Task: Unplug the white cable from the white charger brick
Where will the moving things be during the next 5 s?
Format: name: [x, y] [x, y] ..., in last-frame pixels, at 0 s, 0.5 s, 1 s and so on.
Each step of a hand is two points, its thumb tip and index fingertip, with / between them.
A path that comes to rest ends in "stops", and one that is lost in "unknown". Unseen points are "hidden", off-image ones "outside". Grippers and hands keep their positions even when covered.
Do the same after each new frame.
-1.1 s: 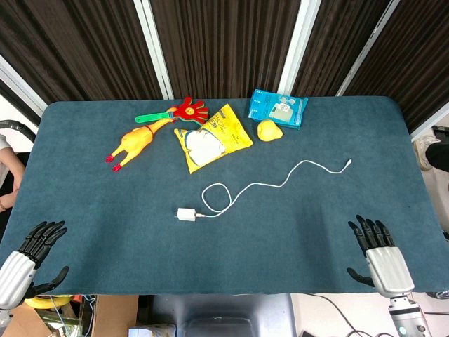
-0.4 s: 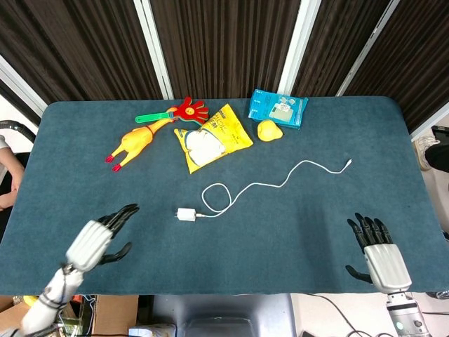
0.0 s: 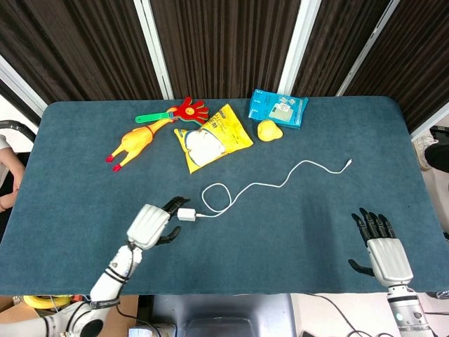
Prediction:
white charger brick: [186, 214] [186, 214] [186, 215] [190, 214] [184, 223] [179, 224] [184, 220] [182, 219] [180, 221] stops
left robot hand: [180, 227]/[190, 199] [183, 223]/[194, 199] [183, 222]/[189, 205] [187, 221]/[190, 206] [181, 230]/[184, 214] [176, 230]/[179, 214] [181, 227]/[184, 211] [179, 226]/[183, 210] [178, 228]/[182, 212] stops
right robot hand: [349, 260]/[352, 213] [351, 259]/[355, 213] [351, 260]/[355, 213] [345, 261]/[347, 215] [288, 246]/[281, 206] [235, 234]/[230, 205] [207, 224]/[205, 205] [197, 223]/[196, 209] [193, 223]/[192, 213] [190, 223]/[189, 214] [196, 219]/[196, 212]

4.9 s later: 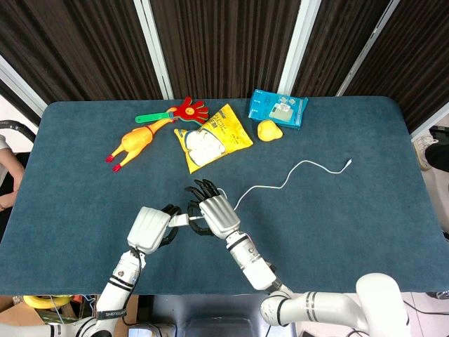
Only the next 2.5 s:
white charger brick: [178, 220] [175, 216] [163, 214] [161, 220] [157, 222] [157, 222]
white cable: [267, 188] [275, 187] [286, 186] [293, 187] [283, 189] [283, 189]
left robot hand: [177, 227]/[180, 211] [172, 223]/[175, 207] [160, 220]/[163, 205] [157, 227]/[162, 211] [152, 230]/[160, 198] [100, 242]/[99, 203]
right robot hand: [189, 221]/[189, 213] [215, 213]/[213, 207] [268, 209]/[269, 202] [283, 213]/[283, 205] [304, 231]/[299, 187] [349, 252]/[354, 204]

